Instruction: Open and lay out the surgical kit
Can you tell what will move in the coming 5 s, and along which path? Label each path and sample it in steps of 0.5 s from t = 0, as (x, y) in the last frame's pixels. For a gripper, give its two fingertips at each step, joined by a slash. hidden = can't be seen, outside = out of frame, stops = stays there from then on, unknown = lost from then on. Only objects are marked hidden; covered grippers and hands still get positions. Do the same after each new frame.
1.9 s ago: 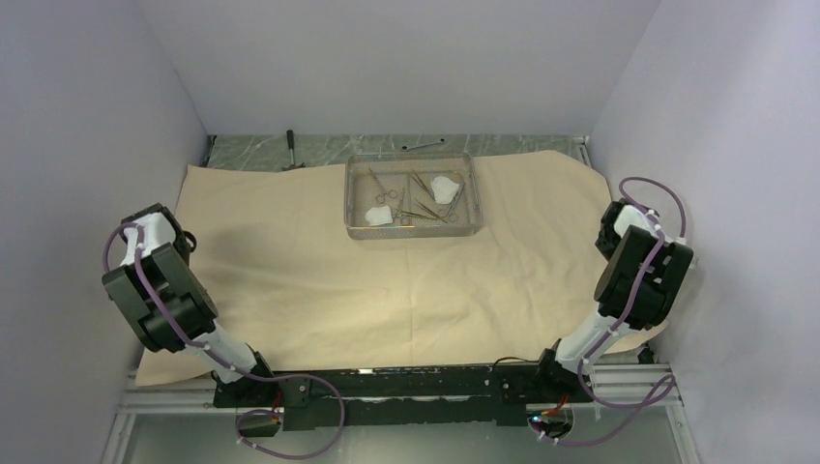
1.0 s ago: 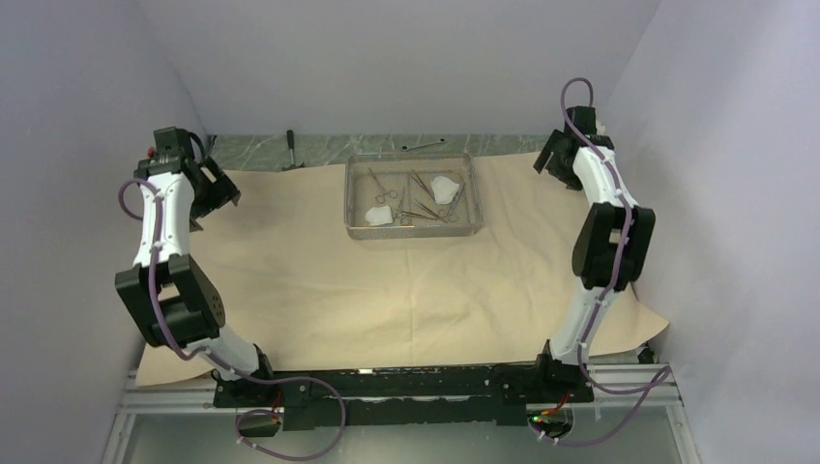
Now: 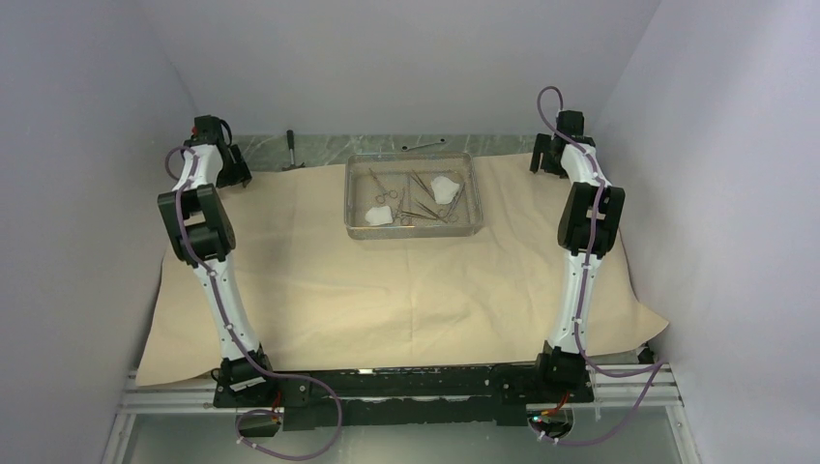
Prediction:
small black-handled hammer: (292, 150) (292, 150) (292, 150) (292, 150) (292, 150) hidden hidden (259, 144) stops
robot's left gripper: (217, 195)/(243, 185) (220, 182)/(241, 174) (222, 178)/(244, 169) (263, 155)/(274, 150) (310, 149)/(315, 145) (301, 162)/(308, 158) (250, 165)/(260, 158) (250, 151)/(262, 144) (253, 156)/(271, 144) (222, 172)/(243, 159) (224, 185)/(244, 174)

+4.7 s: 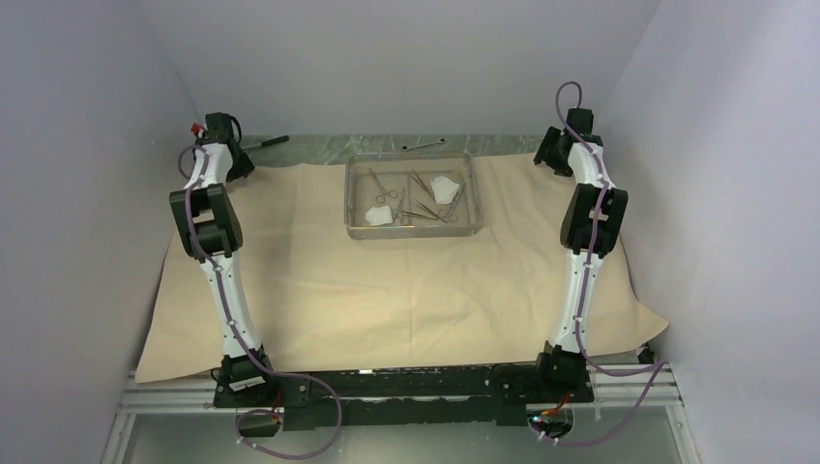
robot's right gripper: (537, 164)/(555, 172) (536, 163)/(555, 171) (537, 162)/(560, 170) (539, 182)/(558, 189) (551, 167)/(572, 176) (553, 159)/(572, 168) (570, 167)/(570, 167) (569, 139)/(578, 143) (550, 153)/(571, 162) (561, 159)/(564, 161) (564, 161)/(564, 161)

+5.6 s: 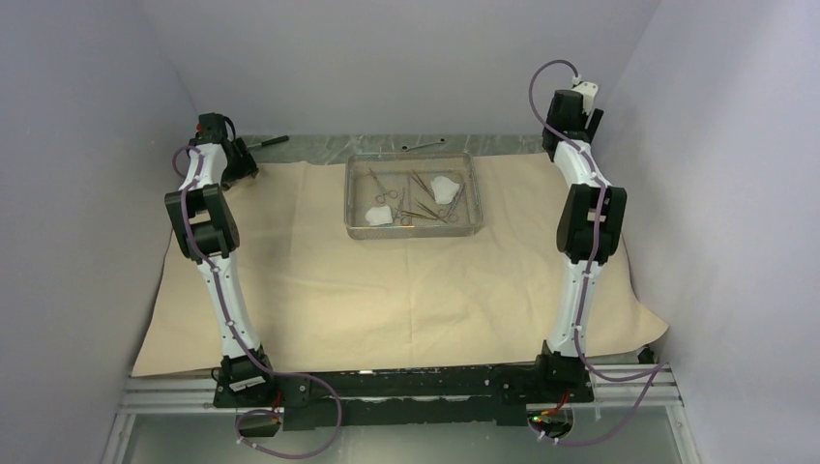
robot's left gripper: (232, 188)/(254, 177) (232, 189)/(254, 177) (232, 190)/(257, 177) (216, 230)/(242, 213) (231, 178)/(255, 167) (291, 178)/(307, 174) (298, 179)/(299, 179) (298, 176)/(298, 176) (298, 172)/(298, 172) (296, 168)/(299, 167) (257, 166)/(285, 159)
robot's right gripper: (562, 129)/(587, 137) (565, 149)/(588, 158) (555, 172)/(576, 182) (555, 196)/(577, 210) (538, 182)/(560, 193) (527, 170)/(548, 178) (524, 170)/(545, 177) (524, 181)/(546, 187) (525, 180)/(547, 185) (525, 176)/(547, 182) (536, 173)/(561, 181)

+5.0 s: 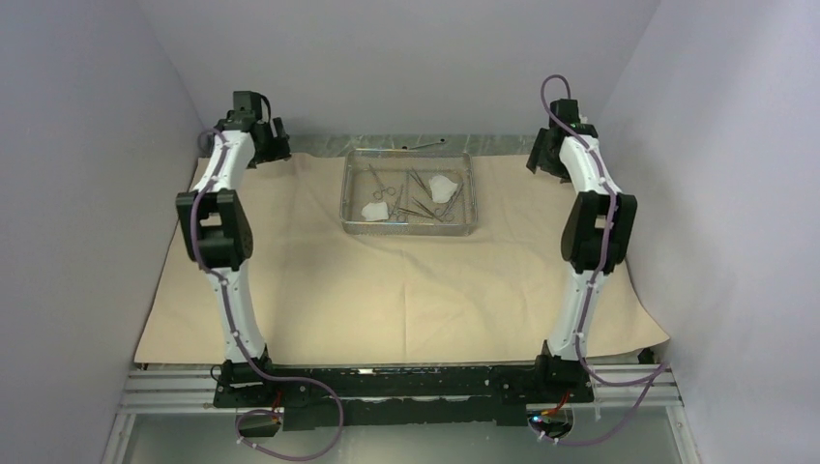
robot's left gripper: (256, 166)/(284, 159) (223, 248)/(248, 234) (204, 270)/(225, 255) (194, 276)/(213, 259) (192, 276)/(212, 259) (212, 296)/(218, 288) (203, 305)/(207, 298) (187, 282)/(205, 260) (204, 206)/(228, 192) (213, 188)/(237, 181) (207, 188)/(232, 182)
robot's right gripper: (536, 173)/(561, 181) (539, 237)/(564, 247) (543, 255)/(566, 267) (557, 264)/(578, 277) (546, 251)/(562, 264) (529, 282)/(541, 291) (542, 299)/(552, 308) (567, 256)/(580, 267) (547, 184)/(570, 199) (530, 171)/(557, 181) (538, 176)/(566, 182)

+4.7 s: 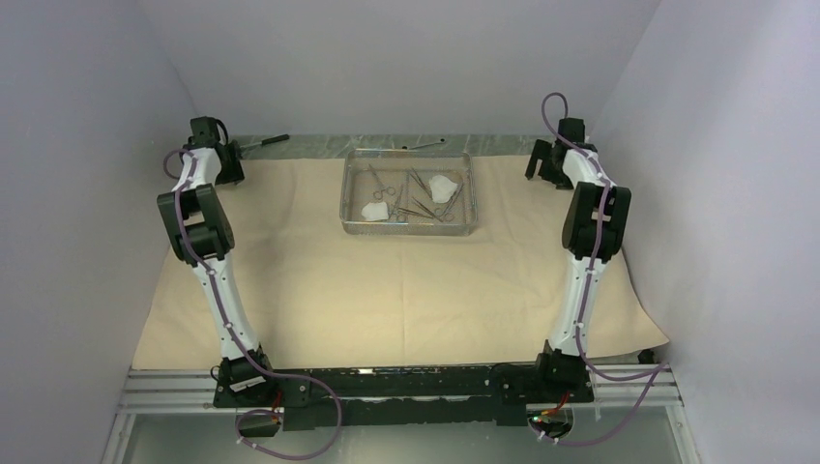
robot's left gripper: (210, 189)/(235, 183) (205, 187)/(230, 181) (204, 184)/(231, 178) (209, 179)/(238, 171) (210, 171)/(238, 161) (212, 179)/(240, 169) (209, 188)/(237, 178) (203, 195)/(230, 184) stops
robot's right gripper: (530, 179)/(557, 187) (542, 171)/(569, 177) (566, 180)/(591, 187) (591, 206)/(615, 220) (614, 280)/(633, 288) (619, 309)/(631, 309) (635, 342)/(641, 342) (633, 348)/(640, 349) (636, 359)/(644, 360) (653, 342)/(662, 343) (647, 339)/(656, 340)

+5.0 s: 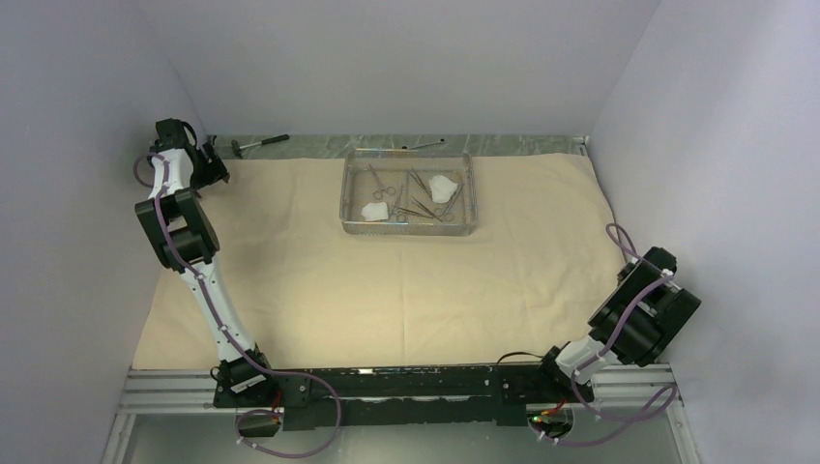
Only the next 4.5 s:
robot's left gripper: (200, 196)/(225, 182) (200, 196)/(225, 182) (200, 195)/(225, 182) (200, 196)/(224, 182) (197, 197)/(222, 184) (197, 198)/(223, 184) (188, 186)/(216, 170) (192, 277)/(206, 264) (193, 311)/(201, 299) (196, 311)/(202, 296)
robot's right gripper: (647, 338)/(655, 339) (651, 346)/(657, 347) (634, 343)/(634, 343) (639, 347)/(639, 347) (642, 356)/(643, 356) (623, 254)/(638, 254) (577, 186)/(591, 193) (537, 225)/(558, 232) (539, 229)/(560, 236) (546, 227)/(565, 234)

